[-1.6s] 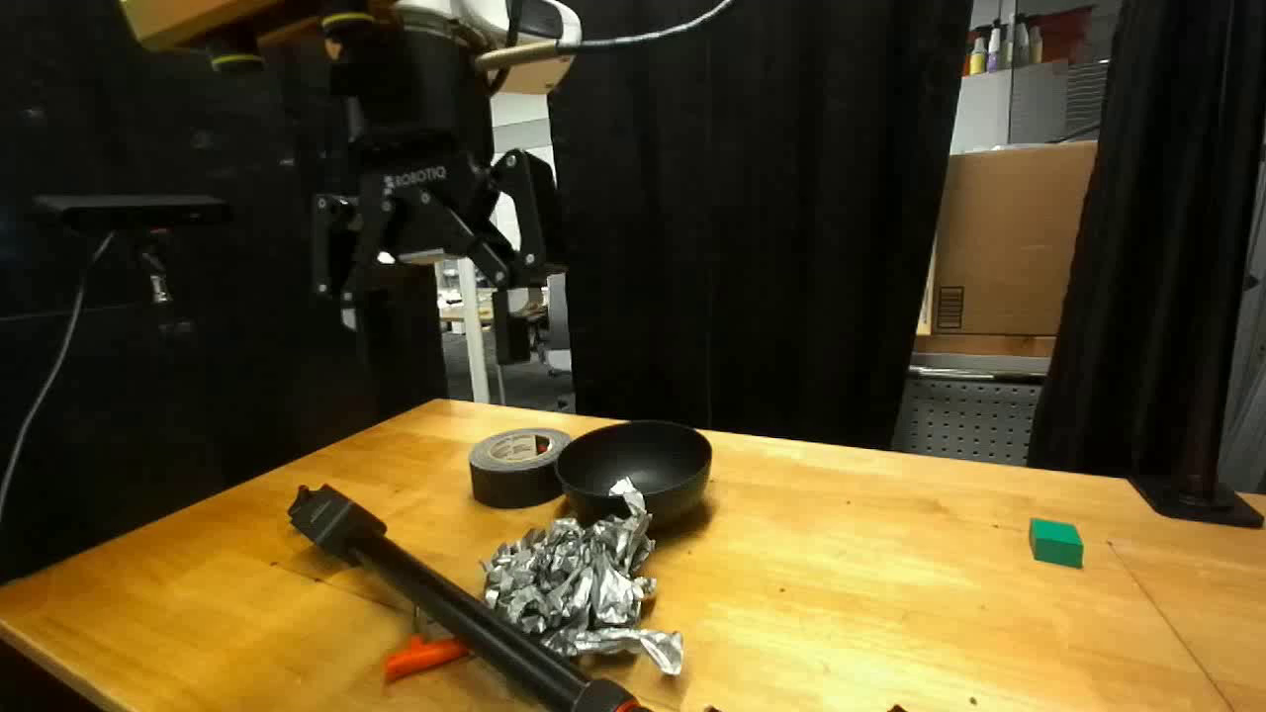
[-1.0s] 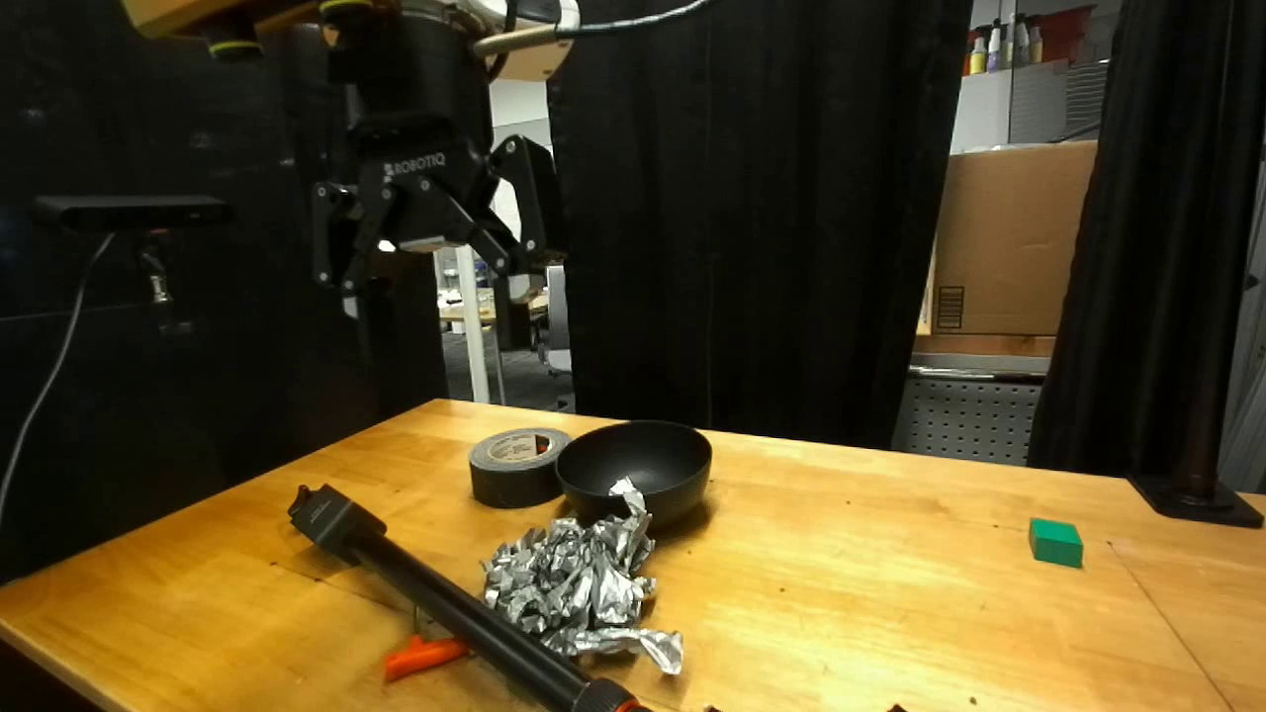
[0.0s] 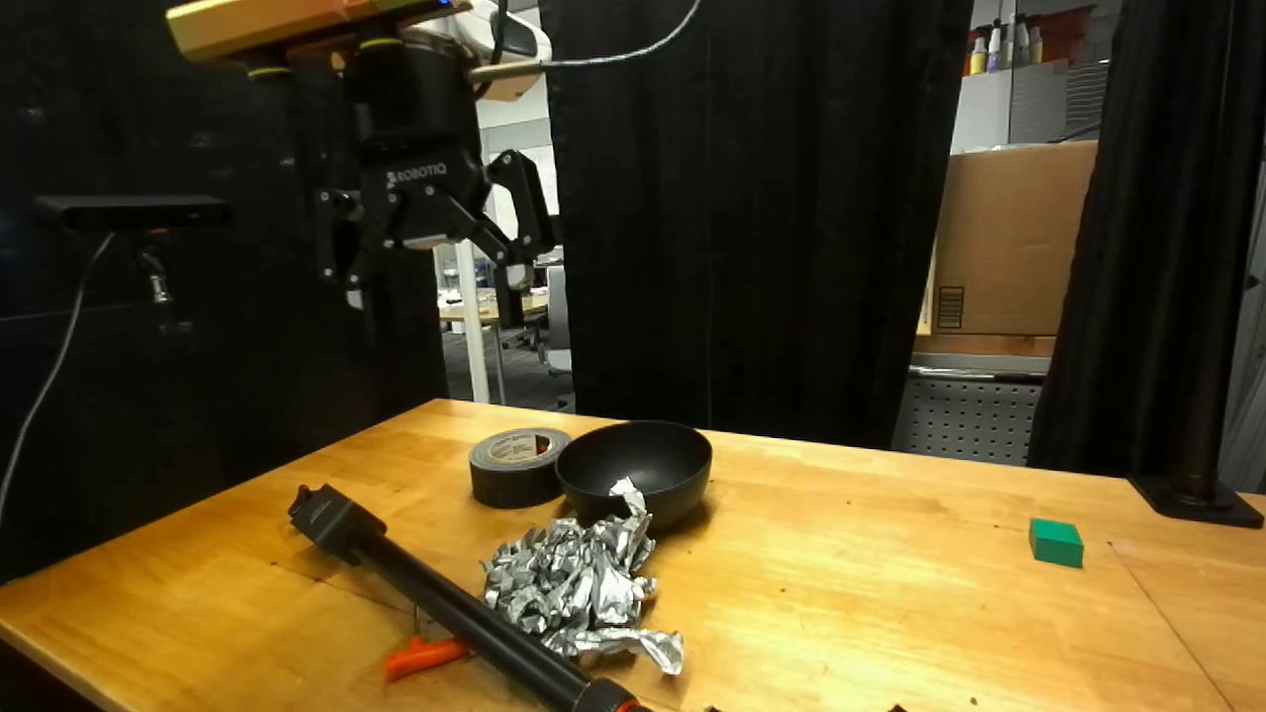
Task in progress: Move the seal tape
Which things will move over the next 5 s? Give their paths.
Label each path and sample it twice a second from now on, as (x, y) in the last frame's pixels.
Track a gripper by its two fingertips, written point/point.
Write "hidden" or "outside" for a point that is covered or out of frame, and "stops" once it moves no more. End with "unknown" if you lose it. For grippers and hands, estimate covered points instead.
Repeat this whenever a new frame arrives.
gripper: (512, 328)/(392, 344) (574, 289)/(470, 309) (608, 291)/(519, 309) (589, 312)/(510, 329) (592, 337)/(519, 353) (598, 363)/(532, 380) (586, 396)/(521, 413) (592, 413)/(527, 429) (586, 432)/(521, 448) (577, 442)/(515, 458) (566, 448)/(541, 456)

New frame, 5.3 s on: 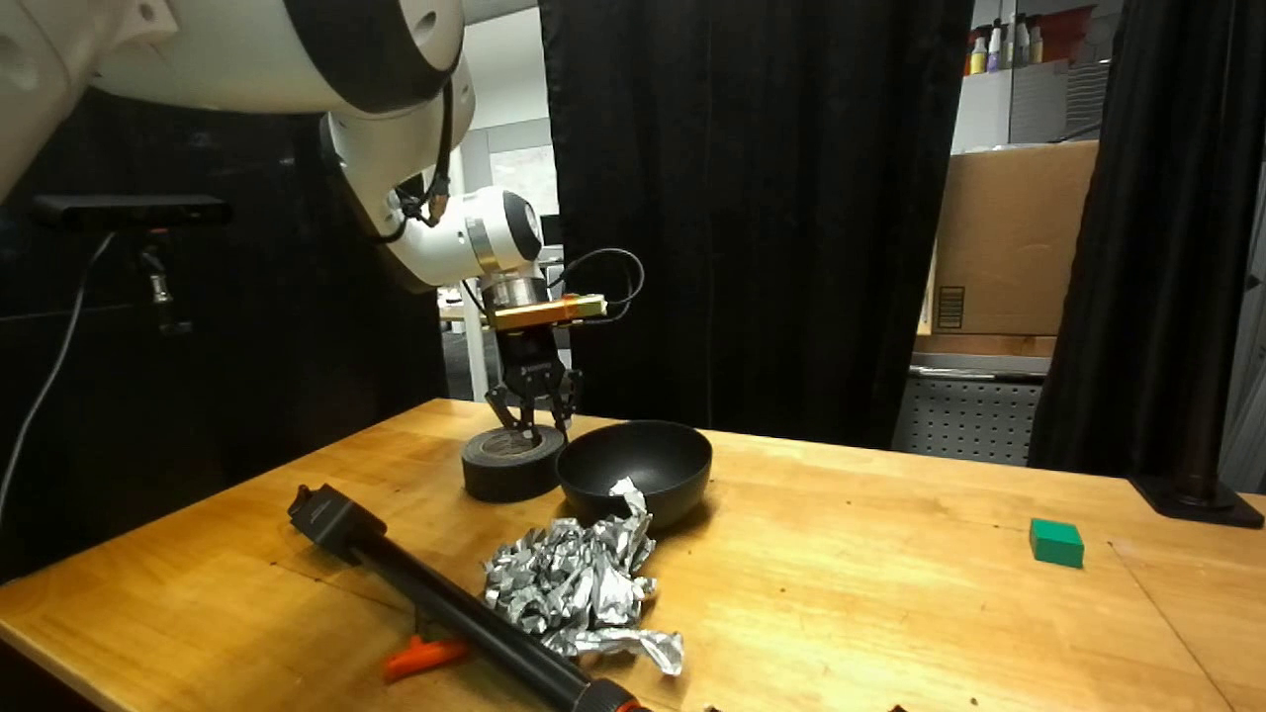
black tape roll: (514, 463) (511, 444) (517, 389) (520, 350) (509, 349) (528, 340) (605, 314) (684, 286) (749, 313) (775, 367) (762, 415)
gripper: (564, 447)/(543, 454) (560, 430)/(540, 437) (562, 360)/(541, 367) (571, 331)/(551, 339) (551, 341)/(532, 345) (558, 336)/(539, 340) (662, 300)/(637, 306) (762, 258)/(728, 267) (845, 294)/(801, 302) (878, 359)/(831, 364) (854, 411)/(812, 414)

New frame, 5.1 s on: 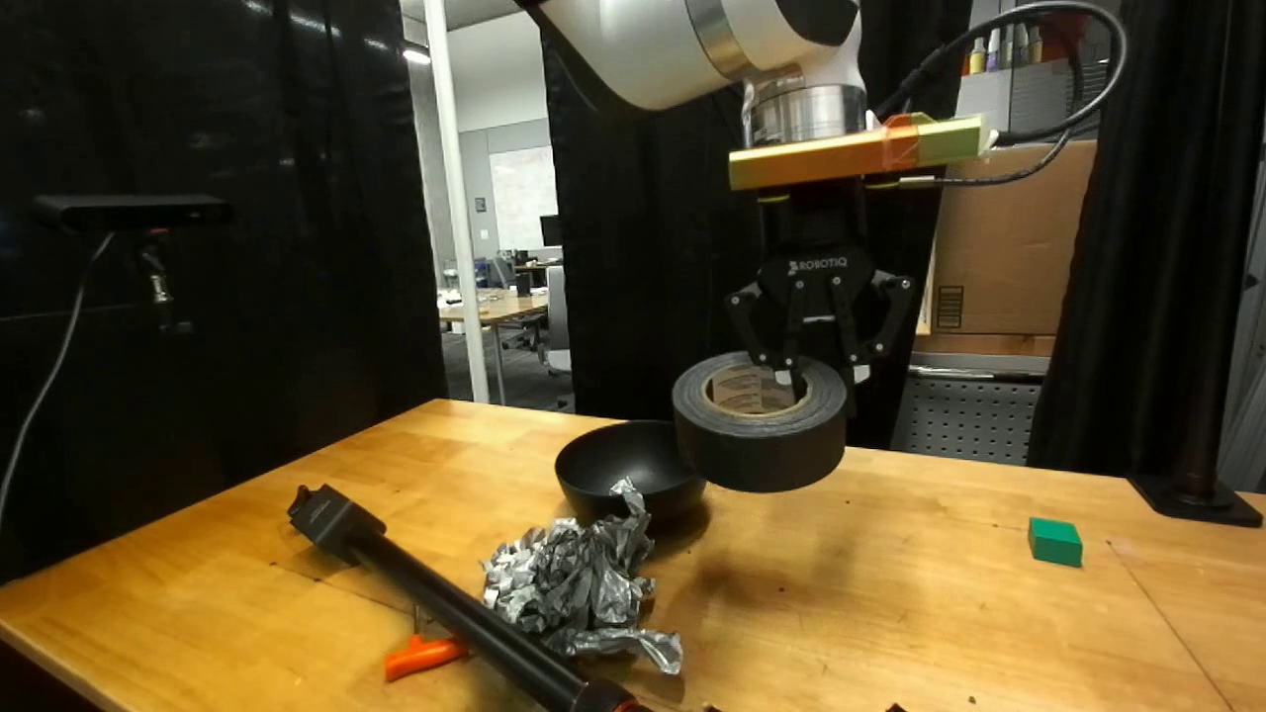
black tape roll: (760, 421) (754, 455) (784, 474) (811, 489) (825, 515) (834, 533) (842, 535) (851, 537) stops
gripper: (848, 416)/(807, 419) (831, 449)/(794, 451) (865, 470)/(828, 472) (891, 491)/(853, 491) (902, 518)/(864, 517) (912, 539)/(875, 538) (930, 539)/(893, 537) stops

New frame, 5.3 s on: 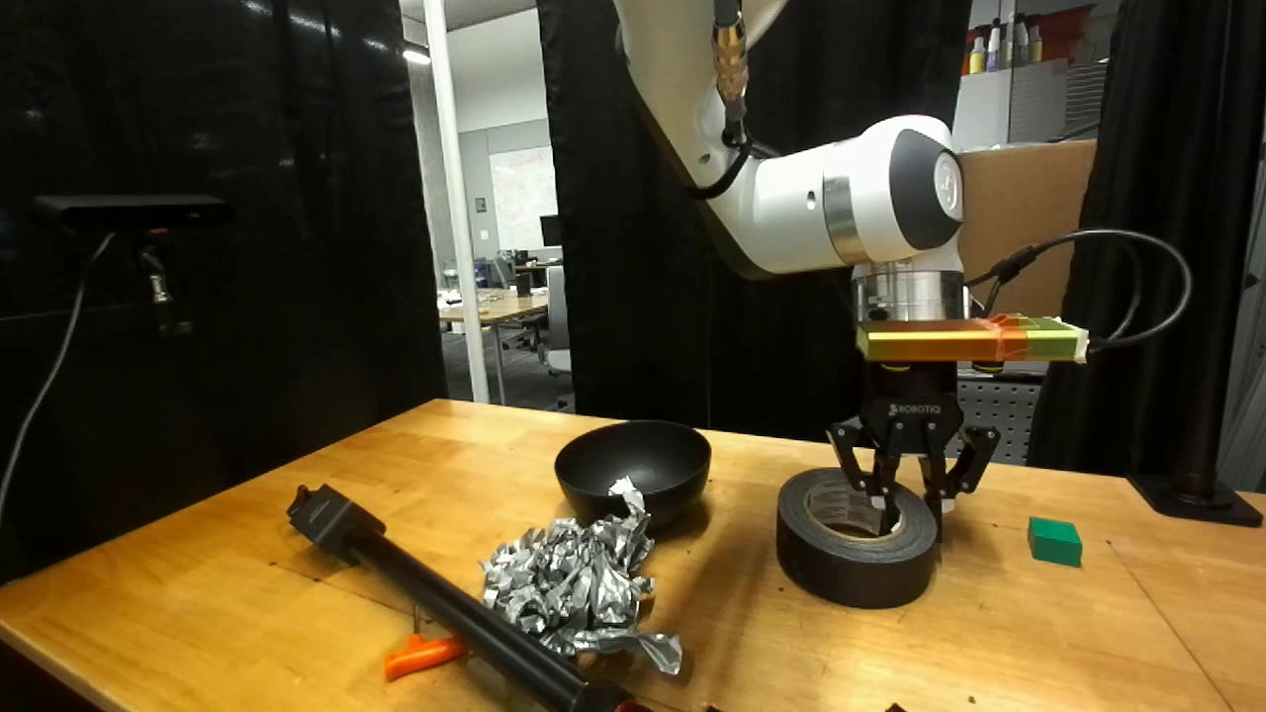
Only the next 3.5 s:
gripper: (931, 543)/(894, 542) (931, 544)/(894, 543) (932, 544)/(895, 543) (961, 563)/(873, 557) (973, 571)/(865, 564) stops

